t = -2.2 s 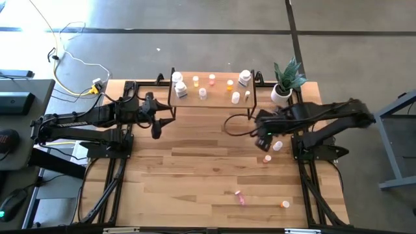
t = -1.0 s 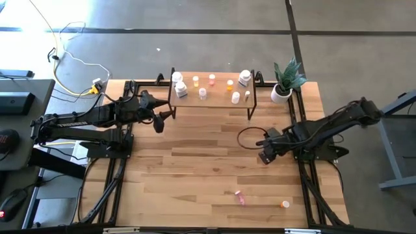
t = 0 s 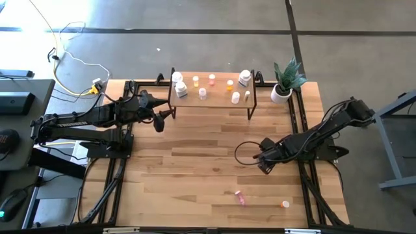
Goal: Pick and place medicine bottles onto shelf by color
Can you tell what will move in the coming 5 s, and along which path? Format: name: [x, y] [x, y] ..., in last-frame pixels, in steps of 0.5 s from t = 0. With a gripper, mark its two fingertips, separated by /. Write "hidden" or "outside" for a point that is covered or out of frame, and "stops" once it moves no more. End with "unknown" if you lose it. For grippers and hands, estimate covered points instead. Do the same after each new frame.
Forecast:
coral pill bottle with white cap: hidden hidden hidden hidden [243, 131] [237, 105] [233, 93] hidden hidden hidden hidden
robot's right gripper: [266, 161]/[270, 156] [267, 160]/[269, 157] [266, 160]/[269, 157] [258, 155]/[260, 152] [245, 131]/[247, 128] [238, 102]/[241, 99] [234, 87]/[237, 84] [244, 84]/[248, 82] [241, 89]/[244, 87] stops

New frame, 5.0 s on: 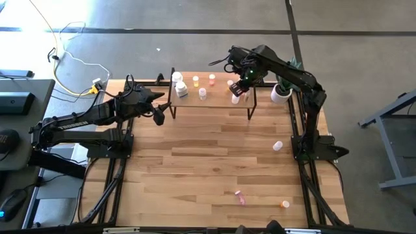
robot's left gripper: [165, 94]/[171, 102] [165, 94]/[171, 102] [165, 94]/[171, 102] [165, 94]/[171, 102] [165, 94]/[171, 103] [166, 95]/[172, 104] [166, 94]/[172, 103] [165, 97]/[171, 105] [167, 102]/[172, 111] stops
robot's right gripper: [244, 91]/[247, 88] [244, 91]/[247, 89] [243, 92]/[248, 88] [242, 85]/[248, 81] [238, 84]/[243, 79] [249, 100]/[255, 95] [265, 136]/[271, 133] [273, 167]/[279, 163] [281, 190]/[287, 187] [282, 202]/[289, 199] [283, 206]/[290, 203]

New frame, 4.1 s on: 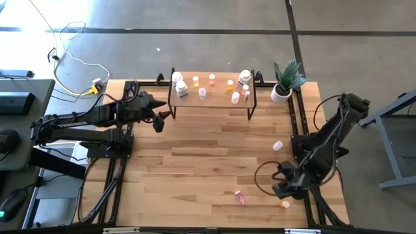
orange pill bottle with white cap: [285, 205] hidden hidden hidden hidden hidden [219, 148] [209, 150] stops
robot's left gripper: [167, 103]/[173, 111] [168, 104]/[173, 112] [168, 104]/[173, 112] [168, 106]/[173, 114] [176, 120]/[179, 128] [190, 131]/[192, 141] [201, 138]/[200, 149] [204, 141]/[202, 151] [209, 146]/[207, 156] stops
robot's right gripper: [282, 194]/[288, 191] [282, 204]/[289, 201] [283, 206]/[289, 203] [281, 206]/[285, 204] [261, 191]/[265, 188] [237, 165]/[240, 162] [221, 149]/[224, 147] [211, 151]/[213, 149] stops

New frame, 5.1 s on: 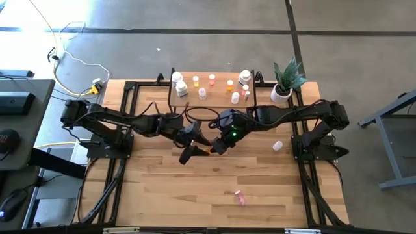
orange pill bottle with white cap: [209, 150] [209, 149] [209, 148] [209, 148] [210, 147] [212, 127] [209, 103] [206, 87] [205, 83] stops
robot's left gripper: [212, 146]/[209, 155] [211, 146]/[209, 154] [211, 147]/[210, 152] [211, 149]/[209, 153] [211, 149]/[210, 153] [215, 128]/[216, 132] [212, 101]/[214, 105] [207, 86]/[210, 89] [206, 83]/[209, 86] stops
robot's right gripper: [211, 151]/[214, 149] [211, 151]/[213, 150] [210, 151]/[213, 149] [210, 151]/[213, 149] [208, 140]/[212, 137] [210, 115]/[214, 112] [213, 84]/[216, 78] [214, 75]/[217, 68] [207, 83]/[209, 73] [203, 84]/[206, 75] [204, 84]/[205, 79]

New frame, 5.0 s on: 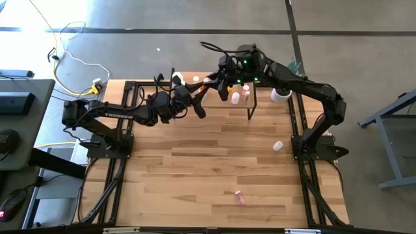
orange pill bottle with white cap: [205, 84] [208, 81] [210, 79] [213, 76] hidden hidden hidden hidden hidden hidden hidden
robot's left gripper: [206, 82]/[209, 86] [206, 83]/[209, 87] [203, 82]/[210, 89] [195, 80]/[202, 88] [191, 78]/[196, 86] [190, 75]/[195, 84] [189, 73]/[194, 82] [189, 74]/[194, 82] [189, 74]/[194, 82] [189, 78]/[193, 87] [180, 84]/[184, 93]
robot's right gripper: [204, 84]/[205, 79] [205, 84]/[206, 80] [206, 83]/[207, 79] [212, 75]/[214, 71] [211, 82]/[214, 79] [210, 87]/[213, 84] [213, 90]/[216, 86] [213, 93]/[216, 89] [213, 92]/[217, 87] [214, 92]/[218, 89] [215, 118]/[219, 114]

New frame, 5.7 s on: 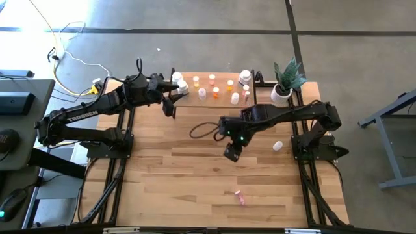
slim pink bottle with white cap: [240, 198] [240, 198] hidden hidden hidden hidden hidden hidden [188, 185] [175, 168] [172, 166]
robot's left gripper: [179, 86]/[184, 94] [181, 106]/[184, 113] [181, 114]/[183, 123] [180, 121]/[181, 130] [180, 121]/[181, 130] [179, 121]/[181, 130] [178, 125]/[179, 134] [176, 135]/[176, 143] [174, 146]/[171, 153] [171, 154]/[167, 162] [172, 159]/[168, 167]
robot's right gripper: [230, 152]/[234, 146] [234, 170]/[239, 162] [238, 192]/[243, 184] [240, 202]/[247, 195] [240, 203]/[246, 197] [241, 203]/[245, 199] [242, 202]/[244, 200] [221, 199]/[223, 196] [191, 191]/[193, 188] [176, 174]/[177, 172] [171, 170]/[173, 168]

